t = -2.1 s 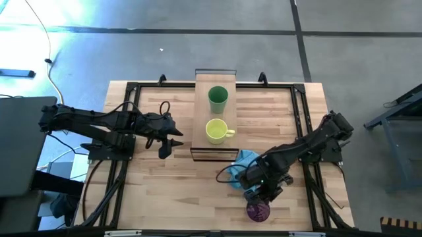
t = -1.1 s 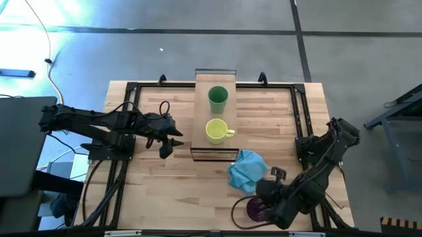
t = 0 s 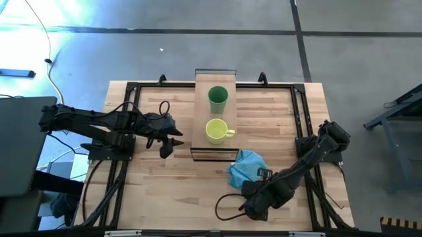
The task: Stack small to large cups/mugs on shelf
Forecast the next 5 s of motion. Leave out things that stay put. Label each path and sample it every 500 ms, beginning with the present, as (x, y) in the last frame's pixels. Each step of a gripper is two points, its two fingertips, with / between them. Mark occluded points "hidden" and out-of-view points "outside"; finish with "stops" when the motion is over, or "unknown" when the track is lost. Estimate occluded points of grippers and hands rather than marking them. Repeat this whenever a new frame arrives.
translucent purple cup: hidden hidden hidden (255, 201) (239, 181) (229, 152) (225, 124) (222, 93) (228, 62) (243, 45) (245, 53)
robot's right gripper: (254, 197)/(255, 194) (252, 198)/(253, 194) (255, 197)/(255, 197) (257, 192)/(257, 192) (245, 166)/(245, 166) (239, 139)/(239, 139) (236, 113)/(236, 113) (235, 82)/(235, 82) (242, 52)/(242, 52) (256, 37)/(256, 37) (256, 37)/(256, 37)

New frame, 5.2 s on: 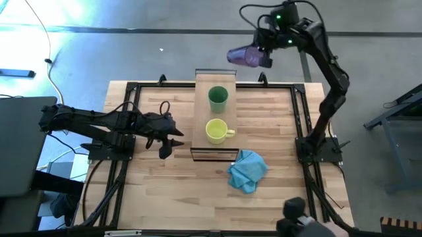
translucent purple cup: (245, 57) (236, 65) (234, 69) (241, 73) (249, 76) (249, 75) (241, 75) (230, 75) (221, 76) (221, 78) (234, 79)
robot's right gripper: (252, 45)/(252, 45) (244, 51)/(244, 51) (237, 58)/(237, 58) (245, 61)/(245, 61) (255, 66)/(255, 66) (256, 65)/(256, 65) (246, 67)/(246, 67) (233, 66)/(233, 66) (228, 67)/(228, 67) (226, 70)/(226, 70) (232, 68)/(232, 68)

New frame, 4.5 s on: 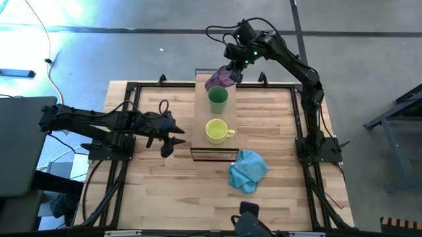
translucent purple cup: (221, 78) (234, 79) (245, 79) (247, 74) (251, 71) (265, 91) (267, 107) (265, 108) (262, 108) stops
robot's right gripper: (226, 70)/(226, 70) (232, 68)/(232, 68) (251, 70)/(251, 70) (255, 66)/(255, 66) (260, 64)/(260, 64) (271, 83)/(271, 83) (271, 97)/(271, 97) (266, 98)/(266, 98) (265, 99)/(265, 99) stops

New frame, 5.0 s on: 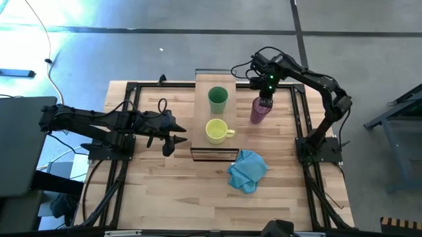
translucent purple cup: (260, 110) (258, 109) (258, 109) (257, 109) (256, 109) (257, 109) (257, 109) (258, 110) (259, 108) (258, 102) (254, 85)
robot's right gripper: (261, 100)/(261, 100) (260, 99)/(260, 99) (258, 100)/(259, 98) (262, 100)/(263, 98) (263, 101)/(264, 99) (263, 100)/(264, 99) (262, 100)/(263, 98) (264, 98)/(264, 98) (264, 98)/(264, 98) (265, 93)/(265, 93) (262, 75)/(262, 75)

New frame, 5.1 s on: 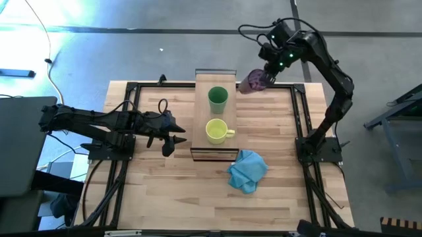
translucent purple cup: (253, 82) (242, 78) (230, 75) (226, 75) (226, 69) (227, 75) (225, 74) (221, 74) stops
robot's left gripper: (186, 132)/(187, 140) (186, 132)/(187, 139) (186, 132)/(187, 140) (178, 129)/(180, 136) (175, 115)/(177, 123) (165, 102)/(169, 110) stops
robot's right gripper: (262, 73)/(262, 73) (252, 68)/(252, 68) (240, 65)/(240, 65) (235, 68)/(235, 68) (237, 59)/(237, 59) (242, 68)/(242, 68) (236, 63)/(236, 63) (230, 64)/(230, 64) stops

